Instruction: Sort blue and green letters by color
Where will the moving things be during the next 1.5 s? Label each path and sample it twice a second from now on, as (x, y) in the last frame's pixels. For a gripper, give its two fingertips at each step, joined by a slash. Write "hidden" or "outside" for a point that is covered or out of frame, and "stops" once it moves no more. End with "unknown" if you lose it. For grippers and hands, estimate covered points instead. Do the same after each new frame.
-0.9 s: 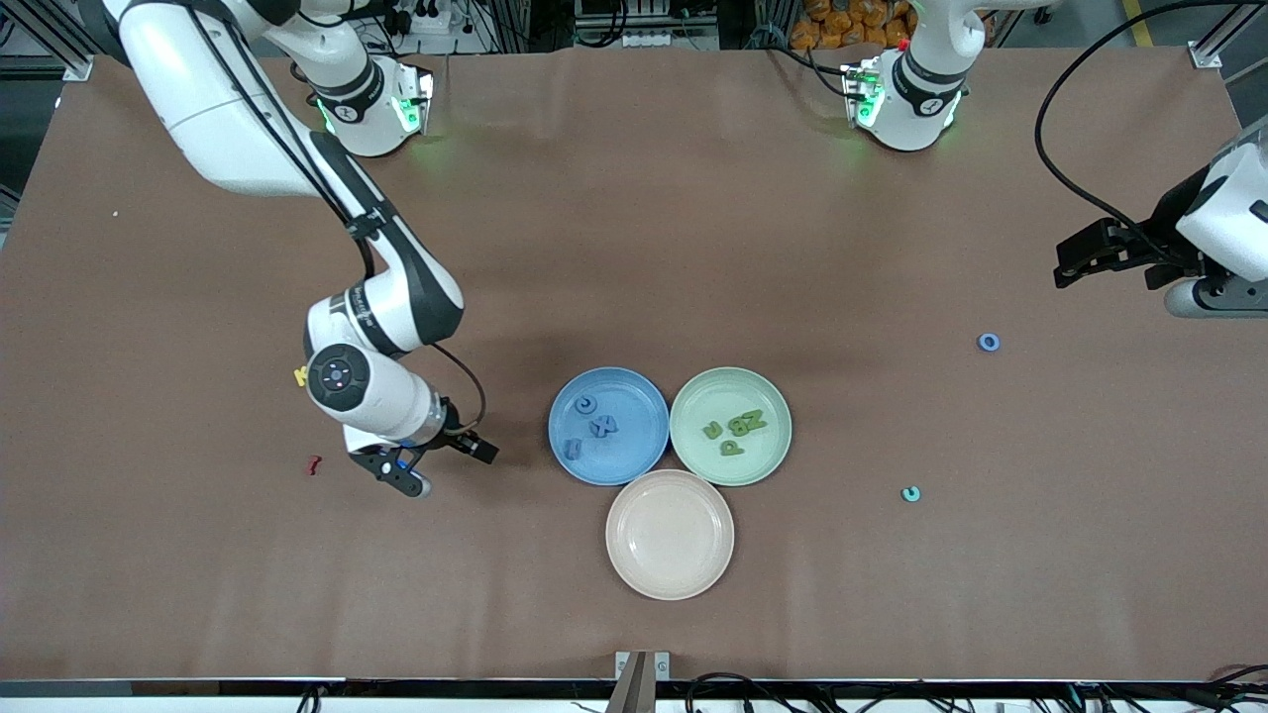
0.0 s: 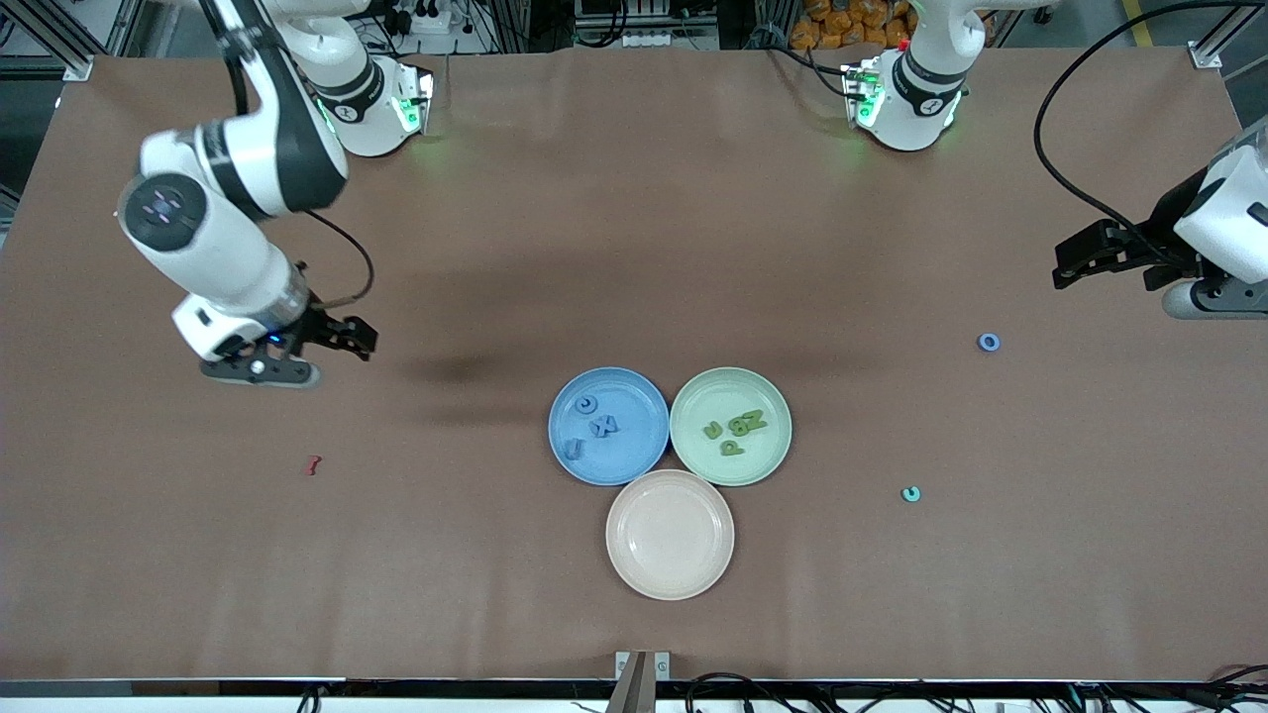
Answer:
robot's right gripper: (307, 352)/(369, 356) (216, 309)/(292, 308) (163, 284)/(246, 282) (108, 275)/(192, 271)

